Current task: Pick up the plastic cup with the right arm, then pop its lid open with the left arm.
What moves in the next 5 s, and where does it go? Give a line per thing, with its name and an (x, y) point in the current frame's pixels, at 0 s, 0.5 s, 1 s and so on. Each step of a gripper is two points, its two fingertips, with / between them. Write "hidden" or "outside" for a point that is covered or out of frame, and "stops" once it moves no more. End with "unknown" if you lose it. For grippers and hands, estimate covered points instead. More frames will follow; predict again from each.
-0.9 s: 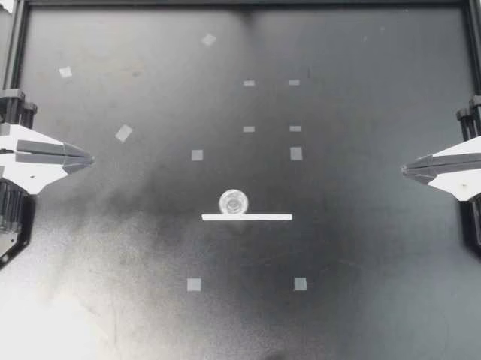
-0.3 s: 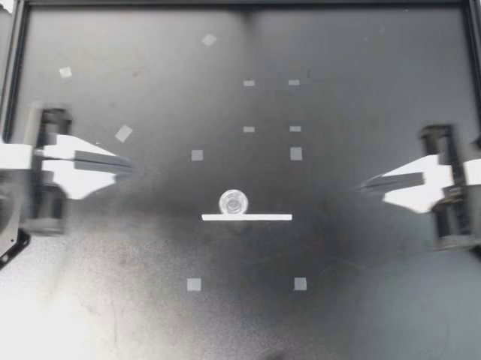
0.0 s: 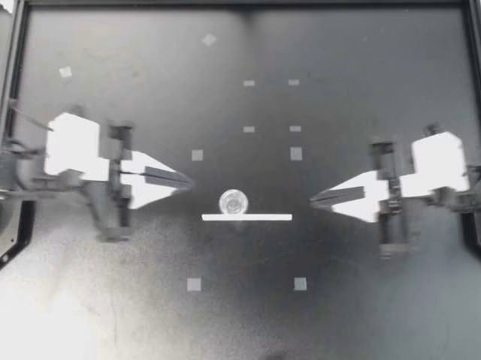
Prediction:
clear plastic cup: (234, 202) (234, 202) (234, 202) (234, 202) (234, 202) (234, 206) (235, 210) (235, 213) (239, 209) (256, 199) (269, 189)
clear plastic lid: (233, 202) (233, 202) (233, 202) (233, 202) (233, 202) (231, 206) (229, 210) (227, 213) (231, 209) (251, 198) (266, 189)
robot's left gripper: (183, 181)/(183, 181) (209, 193)/(209, 193) (217, 194)/(217, 194) (218, 196)/(218, 196) (220, 198)/(220, 198) (219, 199)/(219, 199) (219, 199)/(219, 199) (219, 199)/(219, 199) (222, 196)/(222, 196) (215, 170)/(216, 182) (230, 173)/(223, 190)
robot's right gripper: (319, 199)/(319, 199) (285, 204)/(285, 203) (268, 215)/(272, 178) (257, 217)/(262, 180) (250, 222)/(254, 185) (247, 229)/(250, 192) (240, 229)/(244, 193) (240, 224)/(243, 199) (241, 221)/(242, 203) (268, 210)/(268, 189) (277, 202)/(277, 179)

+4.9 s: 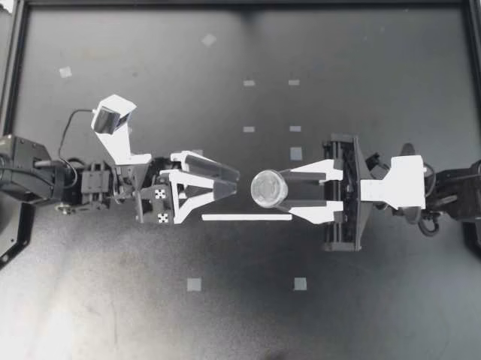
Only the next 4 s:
clear plastic cup: (270, 189) (264, 191) (266, 195) (267, 192) (267, 199) (268, 203) stops
clear plastic lid: (267, 188) (262, 190) (305, 192) (315, 189) (316, 193) (316, 196) stops
robot's left gripper: (227, 171)/(222, 188) (238, 190)/(230, 207) (242, 185)/(232, 205) (234, 181)/(227, 214) (224, 187)/(222, 232) stops
robot's right gripper: (278, 201)/(278, 178) (269, 202)/(270, 179) (263, 207)/(263, 186) (264, 207)/(264, 186) (266, 218)/(265, 196) stops

